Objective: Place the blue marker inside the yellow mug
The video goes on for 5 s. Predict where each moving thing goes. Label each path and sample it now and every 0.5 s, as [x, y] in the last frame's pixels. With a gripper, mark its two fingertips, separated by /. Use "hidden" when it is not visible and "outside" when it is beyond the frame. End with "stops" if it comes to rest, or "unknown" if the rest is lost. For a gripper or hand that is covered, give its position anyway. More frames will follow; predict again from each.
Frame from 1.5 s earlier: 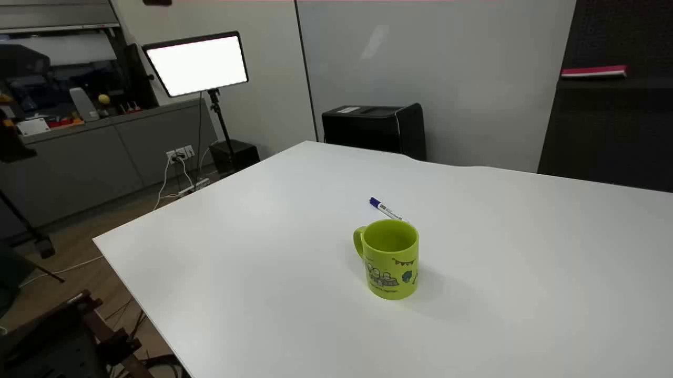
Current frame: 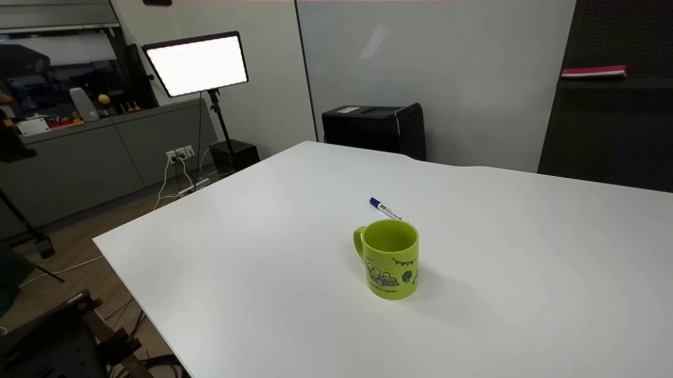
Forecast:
gripper: outside/[164, 1] [279, 34]/[220, 43] [383, 88]/[305, 87] [418, 85]/[335, 87] [491, 35]/[414, 54] [492, 33]/[417, 53] [492, 34]/[417, 53] [529, 80]/[462, 106] [542, 148]/[489, 173] [521, 150]/[479, 170] [502, 141]/[469, 159]

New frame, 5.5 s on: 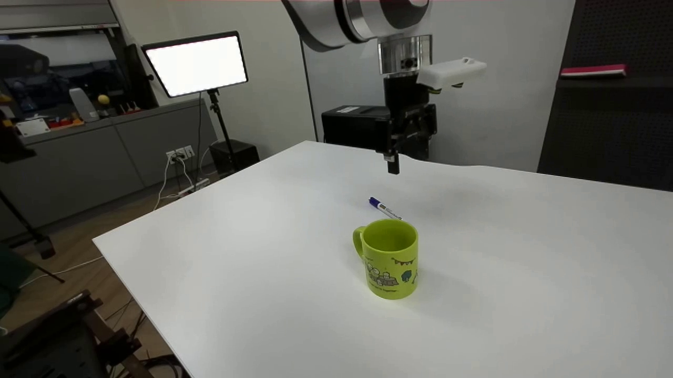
blue-capped white marker: [386, 209] [386, 209] [386, 209] [386, 209] [386, 209] [386, 209] [386, 209] [386, 209] [390, 209] [403, 205] [414, 180]
gripper: [424, 159]/[397, 173] [438, 161]/[410, 175] [437, 160]/[409, 175] [433, 171]/[405, 185] [427, 192]/[402, 207] [421, 200]/[396, 215] [410, 203]/[384, 218] [405, 210]/[382, 223] [408, 214]/[397, 220] [420, 213]/[415, 216] [433, 184]/[428, 187]

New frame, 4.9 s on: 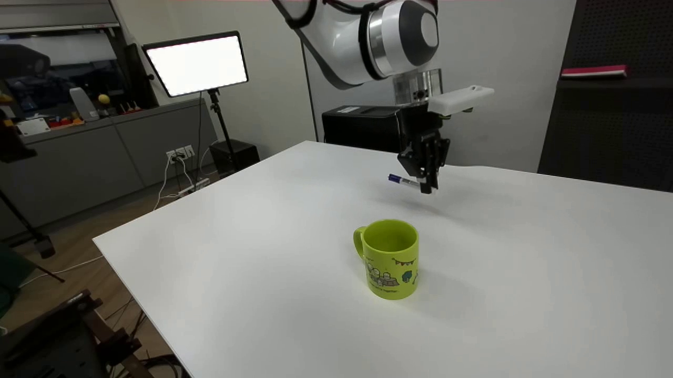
blue-capped white marker: [413, 184] [418, 159] [423, 133] [425, 114] [415, 128] [413, 149] [426, 173] [430, 190] [419, 203] [408, 208] [398, 210]
gripper: [432, 189]/[427, 192] [439, 159]/[435, 162] [446, 124]/[442, 126] [453, 92]/[449, 93] [443, 103]/[438, 103] [440, 128]/[435, 127] [462, 161]/[458, 161] [459, 176]/[455, 178] [445, 191]/[442, 193] [432, 193]/[430, 195] [419, 196]/[417, 197]

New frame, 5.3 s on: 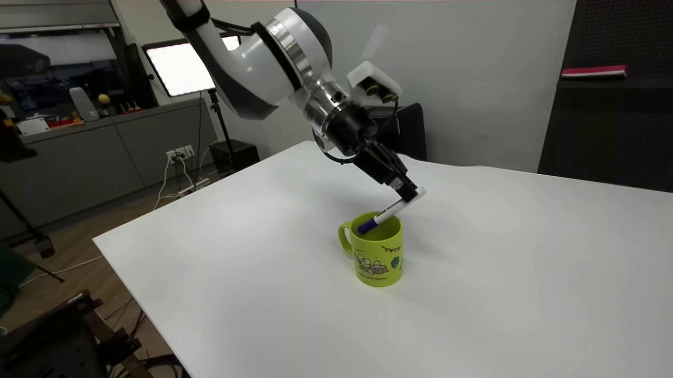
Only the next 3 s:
blue-capped white marker: [391, 211] [390, 221] [385, 236] stops
gripper: [415, 196]/[412, 198] [413, 207]/[409, 209] [408, 191]/[396, 197] [389, 152]/[374, 161] [357, 143]/[349, 157] [326, 153]/[327, 167] [315, 171]/[321, 181]

